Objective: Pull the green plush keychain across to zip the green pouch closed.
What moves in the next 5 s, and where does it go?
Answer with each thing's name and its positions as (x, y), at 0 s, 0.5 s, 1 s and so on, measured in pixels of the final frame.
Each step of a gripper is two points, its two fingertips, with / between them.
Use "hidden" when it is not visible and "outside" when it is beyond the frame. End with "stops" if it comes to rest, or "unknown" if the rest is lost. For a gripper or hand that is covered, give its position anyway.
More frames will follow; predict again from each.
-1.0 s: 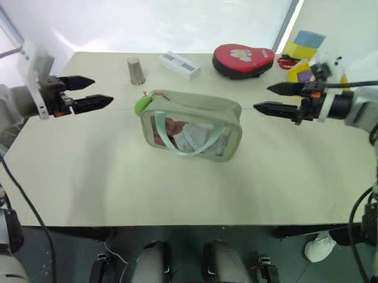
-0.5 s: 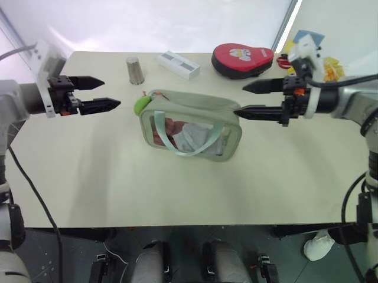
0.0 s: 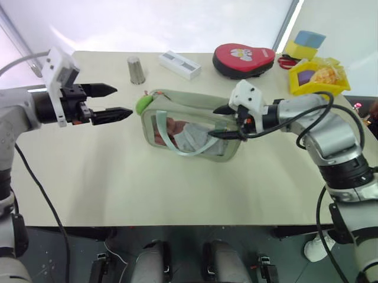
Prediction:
green pouch: (192, 126) (180, 119) (181, 121) stops
green plush keychain: (144, 104) (132, 101) (132, 106) (133, 108) (132, 107) (152, 81) (168, 96) (169, 97) (170, 95) (169, 93) (179, 87)
left gripper: (118, 90)/(133, 111) (109, 88)/(127, 110) (100, 93)/(119, 113) (113, 104)/(129, 122) (129, 106)/(132, 108) (147, 77)/(149, 80) (148, 84)/(159, 106) (139, 105)/(151, 125) (139, 113)/(145, 119) stops
right gripper: (213, 112)/(207, 133) (202, 105)/(197, 113) (217, 97)/(215, 117) (217, 115)/(213, 124) (216, 116)/(211, 124) (217, 115)/(211, 122) (216, 114)/(211, 121) (216, 114)/(210, 121) (207, 107)/(202, 119) (171, 86)/(169, 105) (180, 89)/(177, 95)

